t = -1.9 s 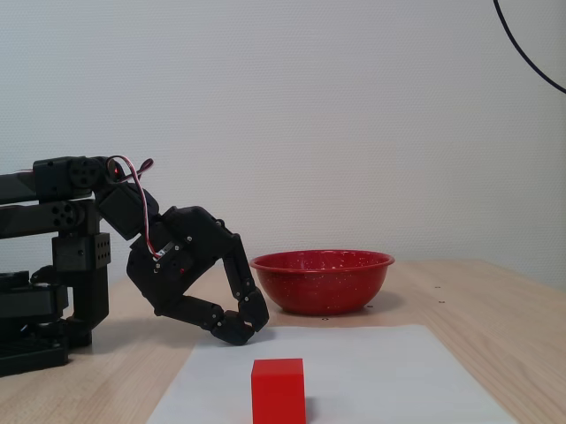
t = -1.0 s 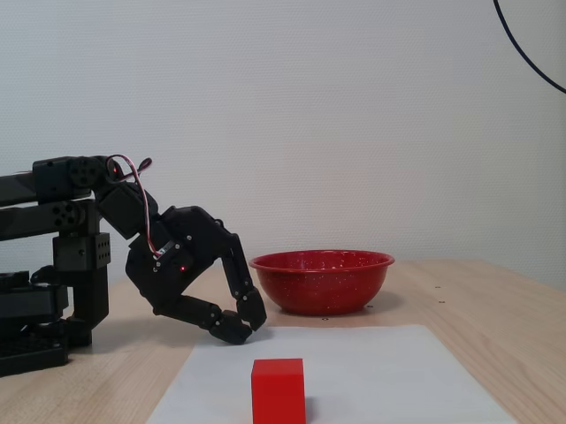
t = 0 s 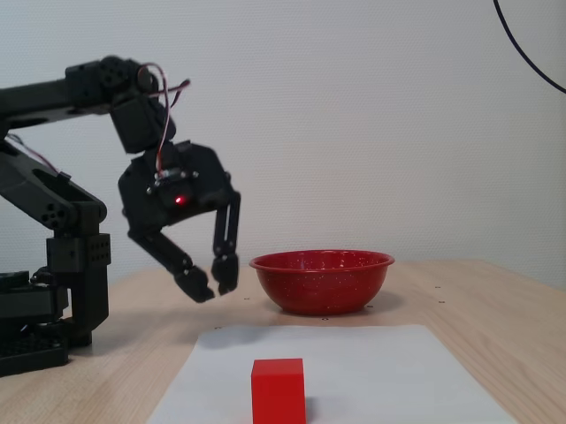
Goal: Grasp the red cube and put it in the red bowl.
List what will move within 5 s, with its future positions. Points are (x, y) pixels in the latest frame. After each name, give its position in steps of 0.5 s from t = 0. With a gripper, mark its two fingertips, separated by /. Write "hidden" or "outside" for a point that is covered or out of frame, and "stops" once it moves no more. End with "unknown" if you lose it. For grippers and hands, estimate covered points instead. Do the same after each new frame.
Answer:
red cube: (279, 392) (279, 392) (279, 392) (279, 392) (279, 392) (279, 392) (279, 392) (279, 392) (279, 392) (283, 388) (293, 364)
black robot gripper: (208, 299)/(225, 291) (207, 305)/(241, 300) (206, 312)/(256, 308) (205, 318)/(272, 316) (200, 351)/(318, 344) (203, 382)/(351, 374) (211, 389)/(354, 381) (218, 393)/(355, 383) (226, 397)/(351, 389) (242, 395)/(335, 391) (260, 370)/(327, 368)

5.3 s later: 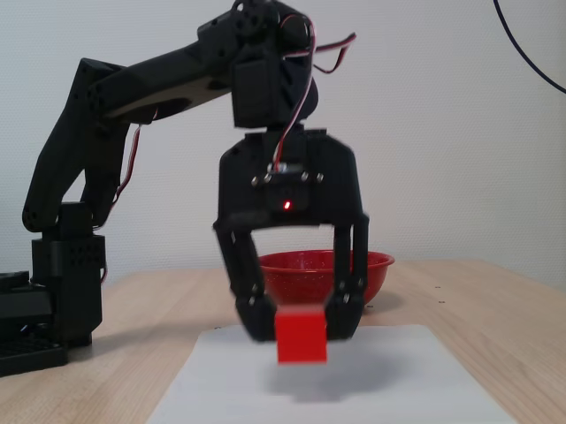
red cube: (301, 334) (336, 236) (328, 200) (311, 193) hidden hidden hidden hidden hidden hidden hidden
black robot gripper: (269, 338)/(333, 337) (310, 245)/(362, 230) (309, 211)/(348, 192) (295, 205)/(328, 186) (293, 209)/(327, 186) (294, 207)/(320, 189) (293, 197)/(306, 192) (293, 218)/(305, 210) (293, 267)/(303, 254) (287, 303)/(299, 284) (268, 321)/(279, 308)

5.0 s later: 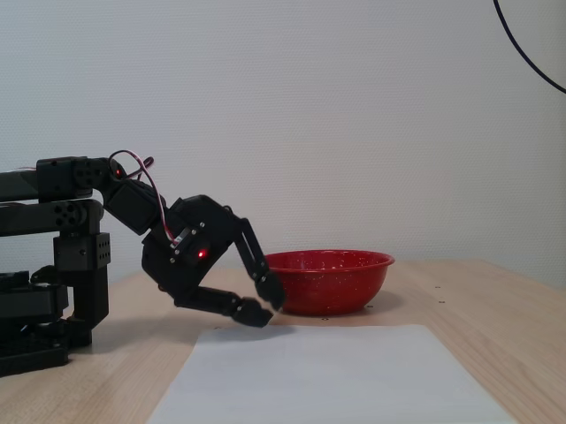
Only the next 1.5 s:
black robot gripper: (268, 321)/(279, 308) (251, 337)/(262, 325) stops

